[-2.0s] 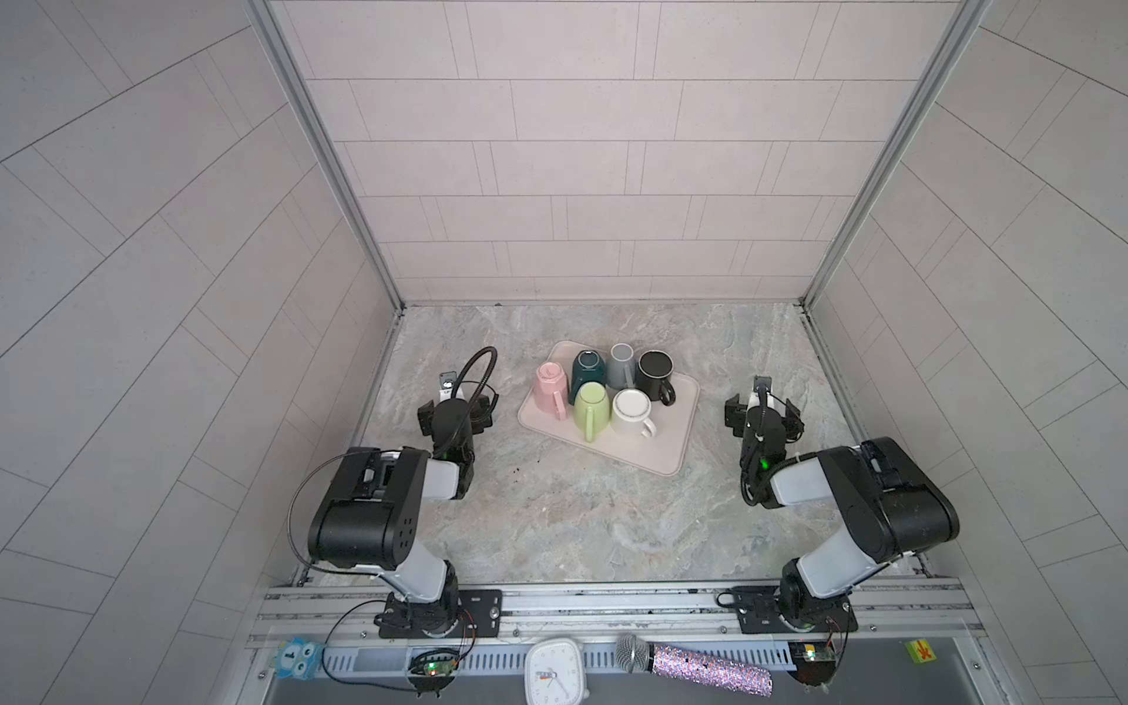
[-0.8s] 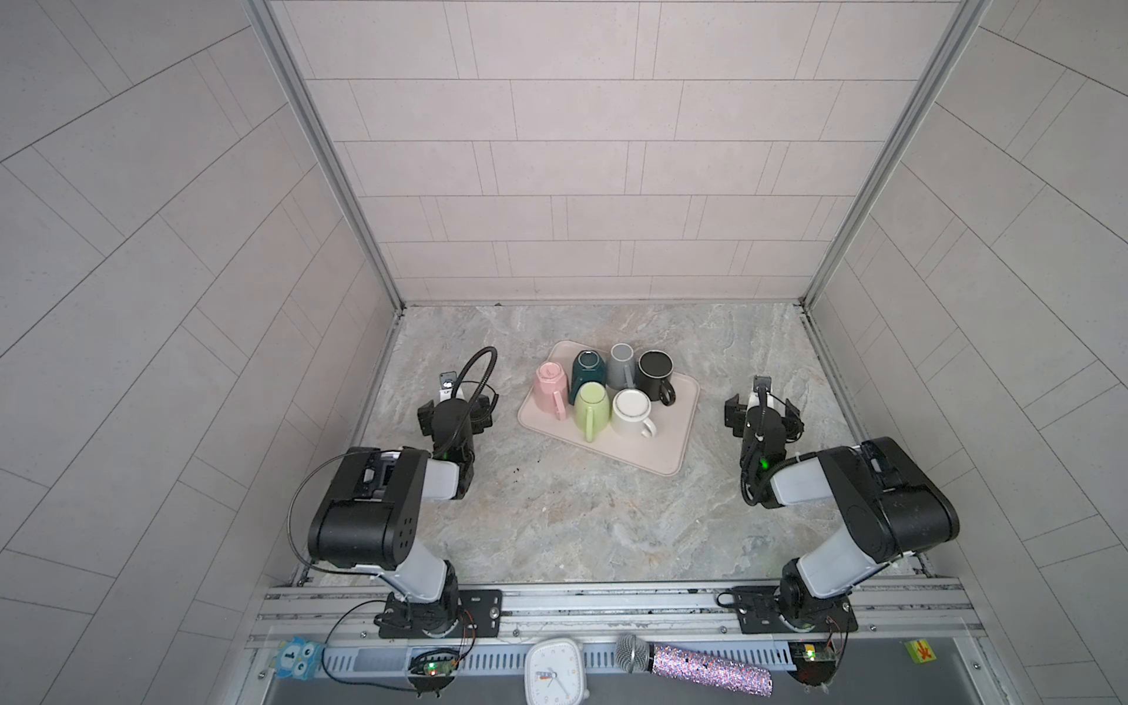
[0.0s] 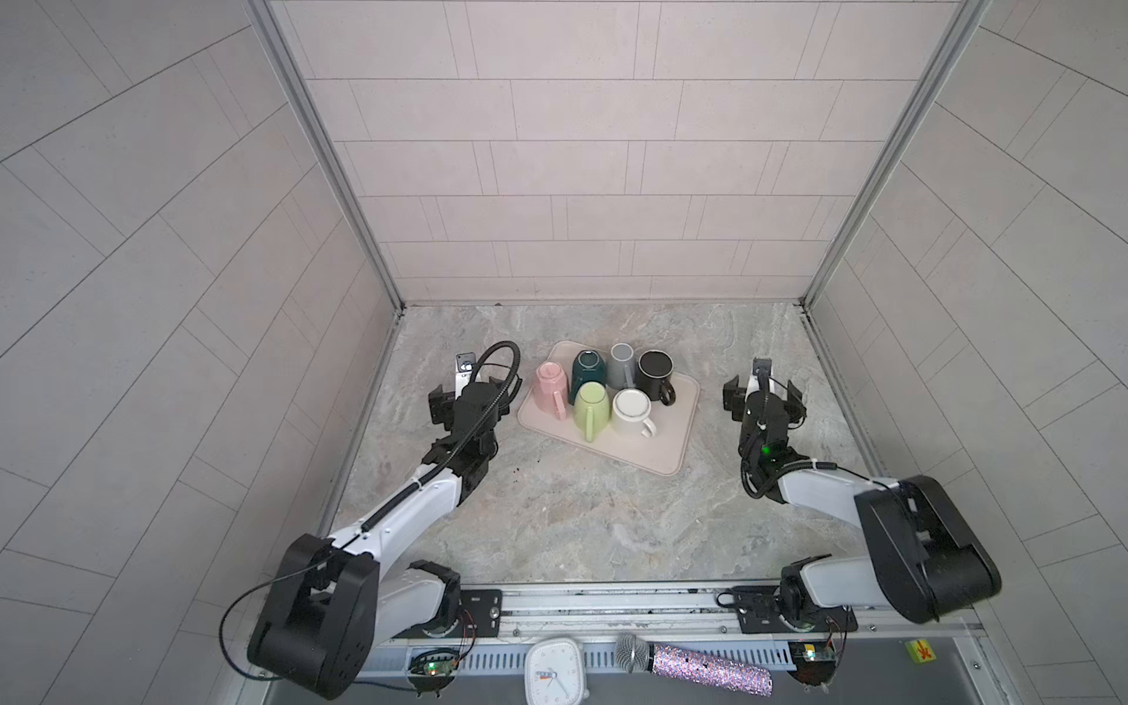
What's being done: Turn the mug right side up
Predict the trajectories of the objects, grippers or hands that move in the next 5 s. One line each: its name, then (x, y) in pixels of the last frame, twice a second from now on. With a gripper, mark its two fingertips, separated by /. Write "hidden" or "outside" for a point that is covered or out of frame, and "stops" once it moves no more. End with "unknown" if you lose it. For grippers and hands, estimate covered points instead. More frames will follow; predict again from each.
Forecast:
left gripper: (444, 391)/(518, 384) (483, 404)/(553, 409) (496, 418)/(566, 429) (502, 419)/(567, 434) stops
right gripper: (726, 386)/(793, 390) (702, 391)/(716, 363) (658, 412)/(677, 365) (643, 421)/(659, 375) (640, 423)/(654, 382) (638, 423)/(652, 388) (640, 421)/(652, 398) (643, 416)/(650, 407) stops

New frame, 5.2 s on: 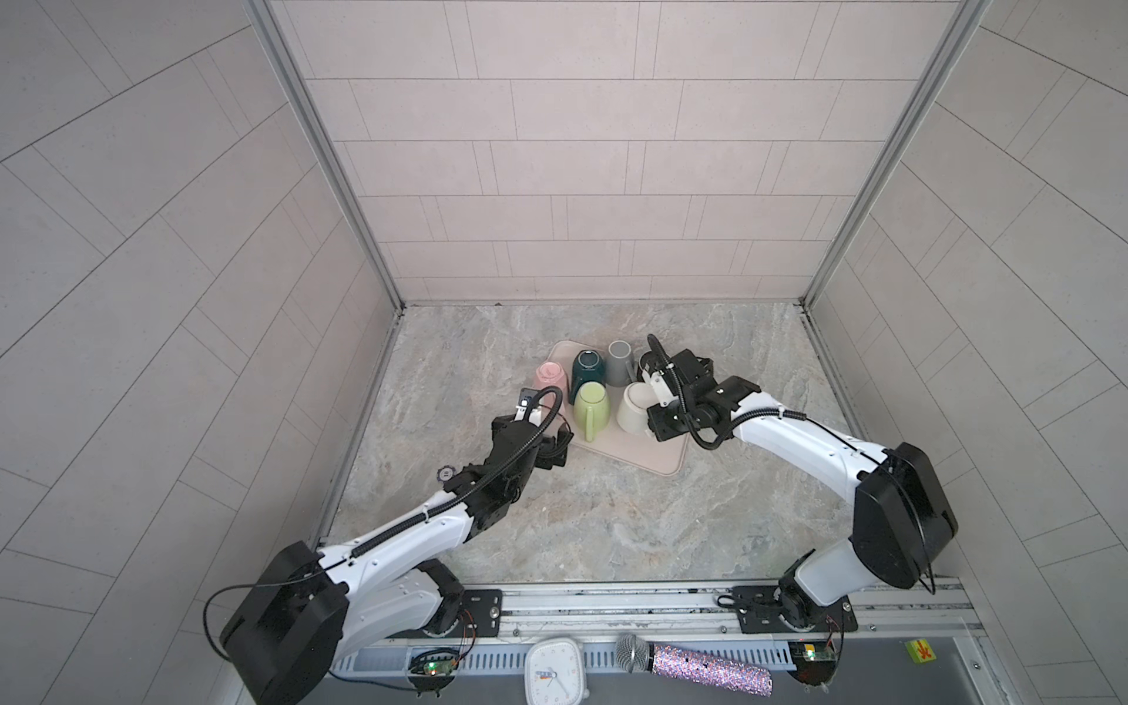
white mug with red interior: (640, 409) (651, 399) (656, 390) (654, 384) (654, 380) (654, 374) (654, 372) (655, 370) (658, 367) stops
left gripper: (509, 423)/(573, 435) (528, 419)/(585, 429) (552, 414)/(602, 421) (583, 409)/(624, 415) (607, 404)/(638, 411) (623, 401)/(647, 406) (635, 398)/(655, 404) (645, 396)/(661, 403) (653, 393)/(666, 400) stops
right gripper: (650, 425)/(656, 418) (660, 420)/(665, 414) (664, 414)/(668, 409) (661, 408)/(666, 403) (660, 405)/(666, 400) (659, 400)/(666, 397) (660, 400)/(666, 397) (662, 398)/(667, 393) stops

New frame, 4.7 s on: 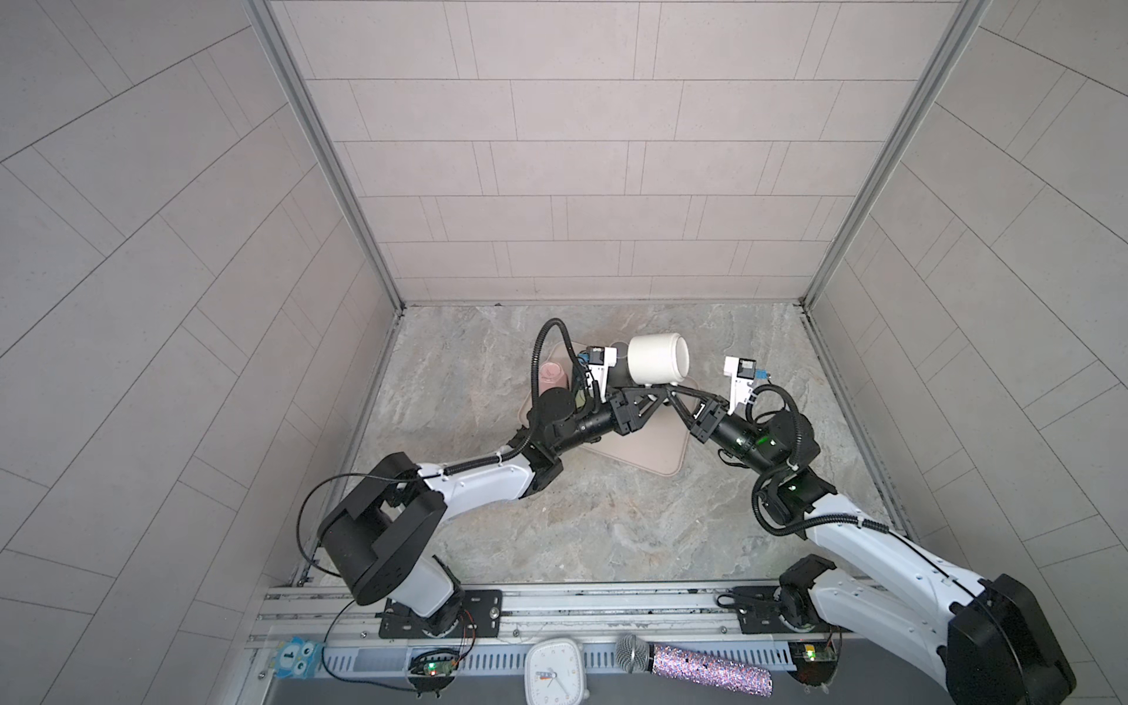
white mug with red interior: (657, 361) (657, 361) (659, 363) (658, 364) (657, 364) (656, 367) (656, 373) (652, 379) (641, 389) (635, 403) (626, 421)
left gripper: (661, 388)/(668, 393) (659, 390)/(665, 393) (656, 391)/(659, 395) (652, 392)/(656, 395) (649, 393)/(653, 396) (647, 395)/(650, 398) (646, 403)/(649, 407) (641, 407)/(645, 411) (630, 414)/(634, 418) (622, 414)/(627, 418) (603, 416)/(627, 419)
right gripper: (666, 390)/(671, 384) (665, 391)/(670, 386) (663, 393)/(668, 388) (660, 394)/(667, 389) (658, 396)/(665, 390) (654, 397)/(663, 391) (652, 406)/(664, 399) (651, 409)/(668, 402) (653, 411)/(677, 402) (671, 416)/(699, 407) (688, 419)/(720, 413)

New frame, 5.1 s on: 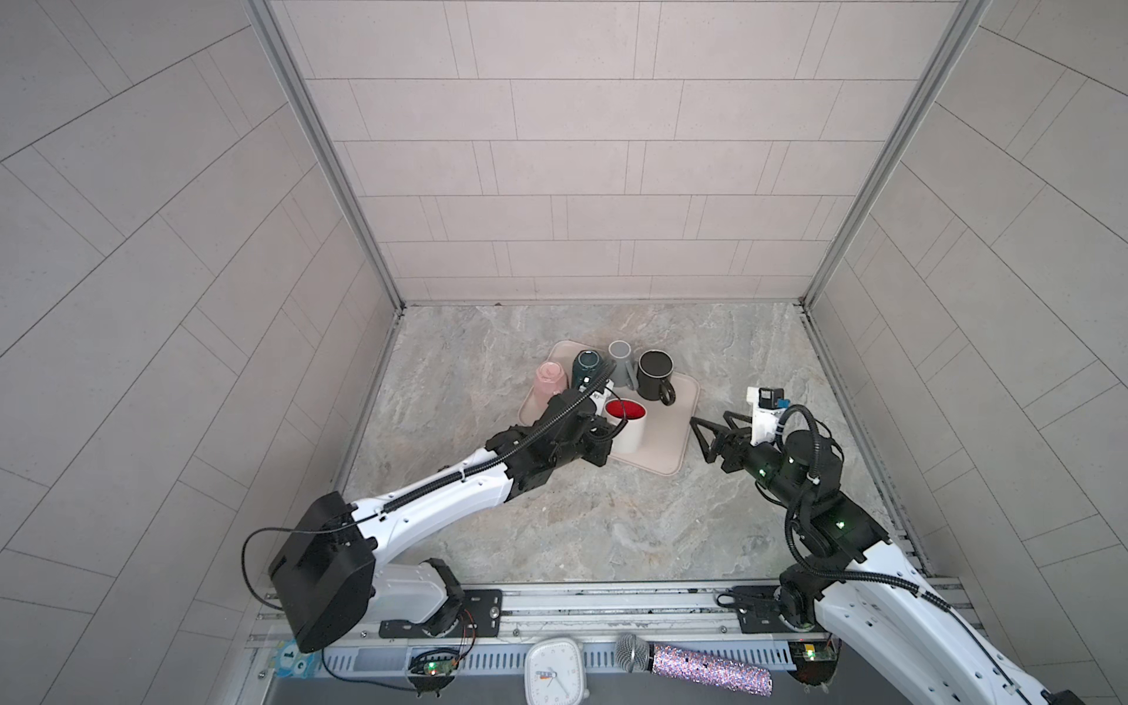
white mug with red interior: (624, 425) (615, 427) (575, 414) (516, 393) (490, 382) stops
left gripper: (598, 416)/(628, 419) (589, 418)/(624, 423) (552, 411)/(592, 418) (499, 388)/(541, 395) (472, 379)/(524, 384) (471, 375)/(521, 380) (471, 371)/(518, 374) (471, 370)/(520, 370) (472, 374)/(523, 374) (470, 381)/(527, 380) (475, 390)/(537, 389)
right gripper: (691, 419)/(724, 414) (696, 421)/(731, 418) (696, 423)/(731, 421) (694, 419)/(730, 418) (702, 421)/(739, 419) (707, 424)/(746, 425) (713, 426)/(754, 430) (719, 424)/(762, 430) (714, 421)/(755, 425) (698, 415)/(731, 411) (683, 408)/(707, 396)

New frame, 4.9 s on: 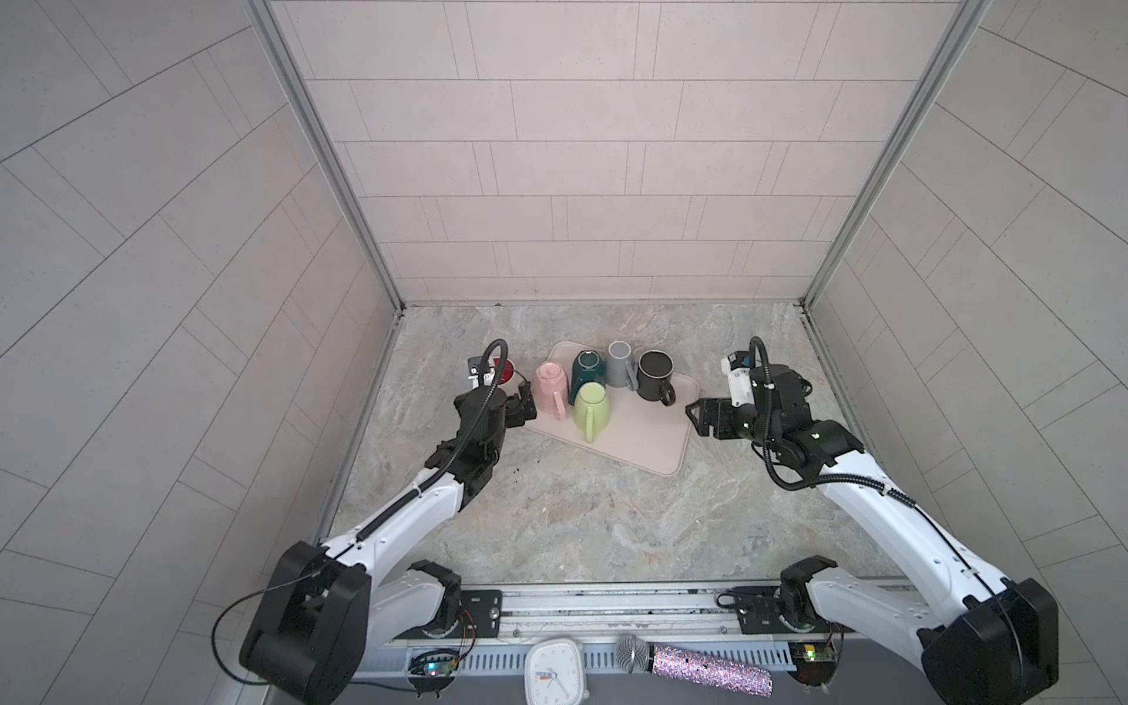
left gripper: (469, 386)/(530, 384) (502, 405)/(562, 409) (513, 414)/(573, 418) (513, 414)/(573, 418) (513, 414)/(573, 418) (513, 414)/(573, 418) (513, 414)/(573, 418) (513, 414)/(573, 418) (514, 415)/(574, 418) (519, 417)/(576, 421) (527, 421)/(580, 427)
right gripper: (686, 411)/(712, 400) (673, 398)/(689, 377) (668, 391)/(679, 367) (664, 396)/(674, 367) (661, 398)/(672, 372) (660, 398)/(671, 380) (661, 396)/(669, 387) (661, 395)/(668, 390) (661, 396)/(668, 390) (663, 404)/(670, 398) (665, 421)/(671, 414)

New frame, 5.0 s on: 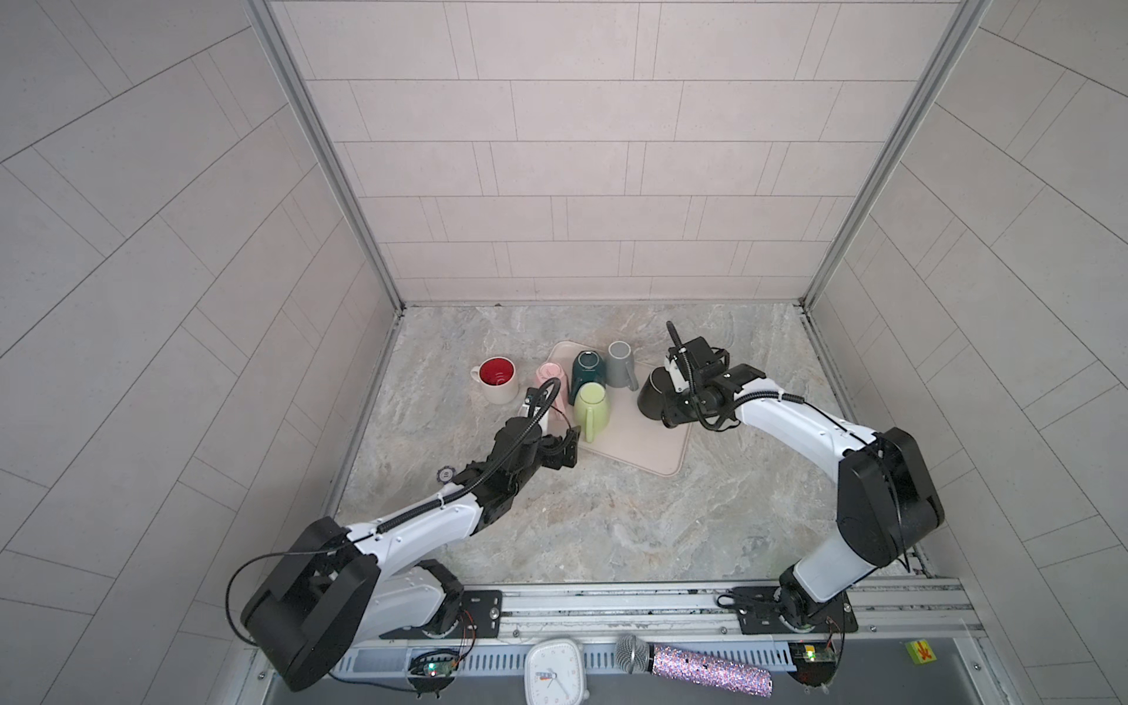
black mug: (661, 395) (657, 396) (653, 384) (648, 376) (645, 371) (645, 367) (649, 367) (652, 364) stops
left gripper: (527, 421)/(580, 427) (542, 418)/(592, 424) (564, 418)/(609, 424) (602, 406)/(636, 412) (622, 400)/(648, 407) (633, 395)/(650, 402) (638, 392)/(652, 398) (644, 389)/(652, 393) stops
right gripper: (665, 421)/(671, 414) (661, 420)/(667, 413) (658, 410)/(663, 403) (655, 403)/(660, 397) (652, 398)/(657, 393) (652, 397)/(657, 391) stops

